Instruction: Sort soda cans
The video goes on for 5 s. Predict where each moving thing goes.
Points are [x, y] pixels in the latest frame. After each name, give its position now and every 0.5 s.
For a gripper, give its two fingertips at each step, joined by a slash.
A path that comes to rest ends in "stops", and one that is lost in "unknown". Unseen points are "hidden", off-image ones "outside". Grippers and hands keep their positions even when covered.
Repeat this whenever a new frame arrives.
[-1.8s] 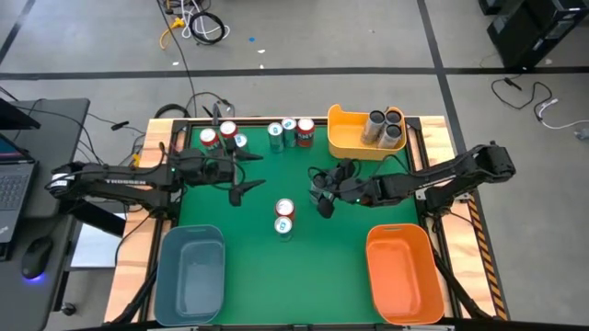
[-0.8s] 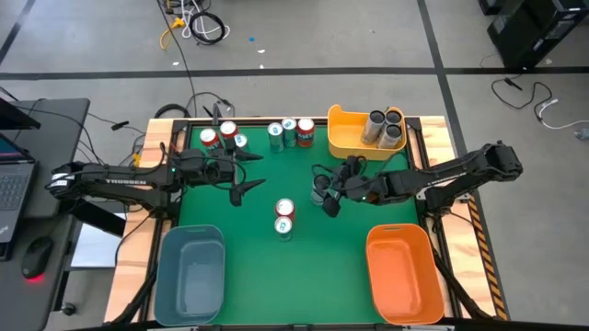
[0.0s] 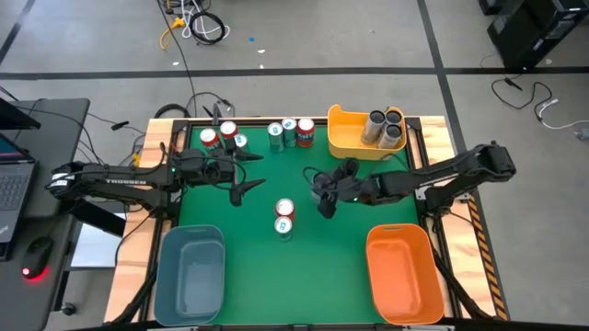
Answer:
silver can: [319, 188] [363, 143] [372, 133] [374, 134] [374, 135] [374, 137] [371, 138] stops
robot's right gripper: [313, 186]/[321, 173] [356, 136]/[371, 128] [371, 125]/[386, 121] [367, 130]/[381, 127] [369, 134]/[382, 133] [365, 133]/[384, 131] [362, 135]/[379, 132] [362, 139]/[376, 135] [363, 142]/[377, 136] [365, 140]/[378, 136] [360, 143]/[378, 139]

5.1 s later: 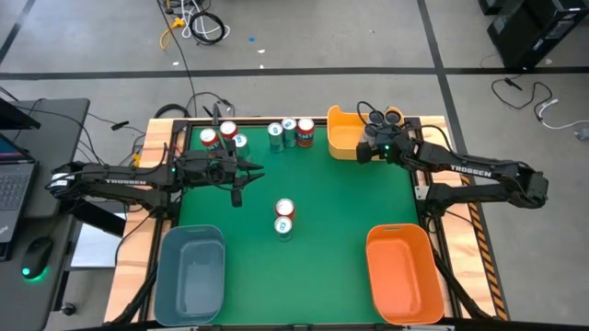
robot's right gripper: [359, 144]/[379, 138] [357, 145]/[374, 137] [348, 140]/[360, 134] [343, 140]/[343, 140] [343, 141]/[343, 141] [355, 143]/[355, 143] [362, 143]/[362, 143] [366, 142]/[366, 142] [360, 140]/[360, 140] [358, 134]/[358, 134] [328, 137]/[330, 136]

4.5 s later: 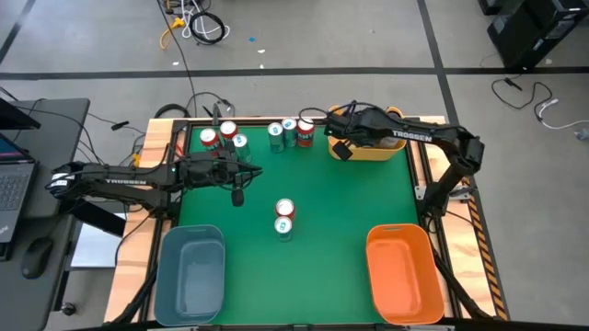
silver can: [369, 140] [369, 140] [369, 140] [370, 141] [371, 143] [374, 146] [375, 148] [377, 149] [378, 151] stops
silver can: [373, 127] [373, 127] [373, 127] [372, 128] [372, 130] [373, 134] [374, 134] [374, 136] [373, 138] stops
silver can: [389, 126] [389, 126] [389, 126] [388, 126] [387, 127] [387, 126] [387, 126] [387, 126] [384, 127] [381, 128] [378, 128]
yellow plastic bin: [366, 133] [366, 133] [366, 133] [366, 135] [367, 139] [371, 144] [373, 145] [375, 147] [375, 148] stops
robot's right gripper: [358, 134]/[358, 134] [328, 137]/[330, 136] [323, 143]/[329, 140] [328, 144]/[328, 144] [334, 156]/[334, 156] [350, 169]/[350, 169] [355, 173]/[356, 171] [336, 163]/[343, 156] [333, 156]/[336, 153] [336, 164]/[336, 164] [347, 175]/[347, 174]

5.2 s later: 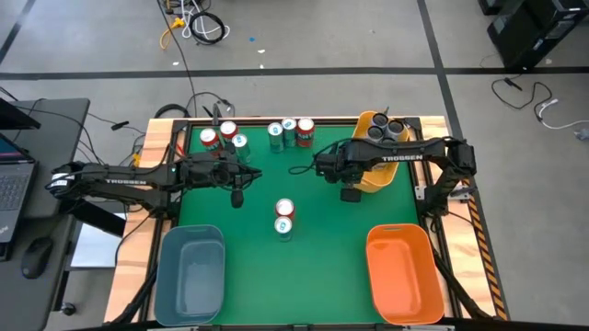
silver can: [384, 153] [384, 153] [384, 153] [384, 153] [384, 153] [384, 153] [385, 152] [389, 143] [394, 138] stops
silver can: [391, 135] [391, 135] [391, 135] [391, 135] [391, 135] [391, 135] [392, 134] [391, 125] [391, 121] stops
robot's right gripper: [352, 177]/[352, 176] [346, 174]/[349, 166] [351, 192]/[355, 185] [377, 198]/[377, 198] [394, 186]/[394, 186] [381, 186]/[381, 186] [380, 188]/[380, 188] [396, 175]/[396, 175] [409, 173]/[409, 173] [412, 168]/[412, 168] [409, 164]/[409, 164]

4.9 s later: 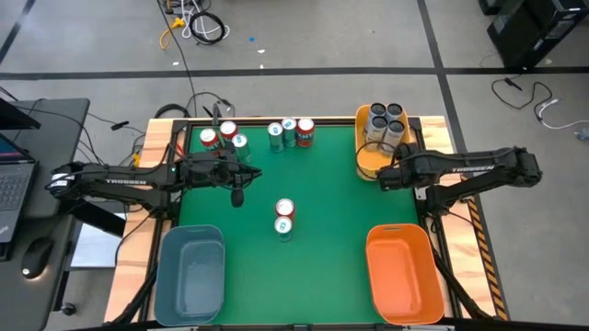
red cola can: [306, 132] [306, 132] [306, 132] [306, 132] [306, 131] [306, 131] [306, 131] [307, 131] [307, 128] [314, 121] [347, 147]
robot's left gripper: [262, 170]/[262, 173] [262, 170]/[262, 173] [260, 164]/[261, 166] [259, 164]/[259, 164] stops
robot's right gripper: [410, 165]/[410, 165] [390, 170]/[390, 170] [352, 165]/[352, 165] [303, 141]/[307, 135] [298, 136]/[312, 123] [298, 129]/[312, 116] [299, 132]/[313, 118] [303, 128]/[318, 117] [302, 127]/[313, 119] [308, 121]/[320, 112] [344, 147]/[358, 138]

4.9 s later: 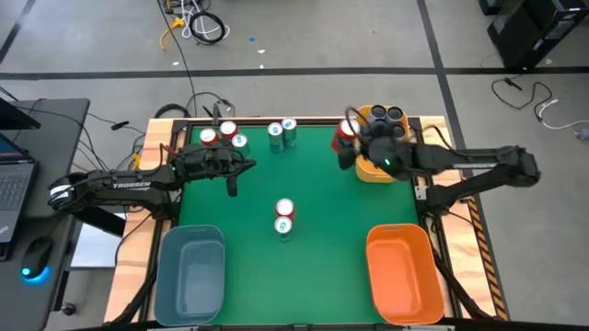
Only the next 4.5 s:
red cola can: [345, 136] [353, 188] [365, 231] [380, 237] [366, 223] [343, 203] [347, 194] [360, 194] stops
orange plastic bin: [404, 274] [404, 274] [404, 274] [404, 273] [391, 252] [368, 228] [359, 219] [365, 218] [370, 218] [372, 219]
robot's right gripper: [340, 136]/[354, 128] [347, 189]/[359, 178] [360, 233]/[367, 220] [381, 236]/[391, 223] [361, 222]/[373, 210] [328, 201]/[341, 190] [341, 195]/[356, 185] [354, 191]/[368, 184] [354, 192]/[369, 185] [350, 195]/[370, 183]

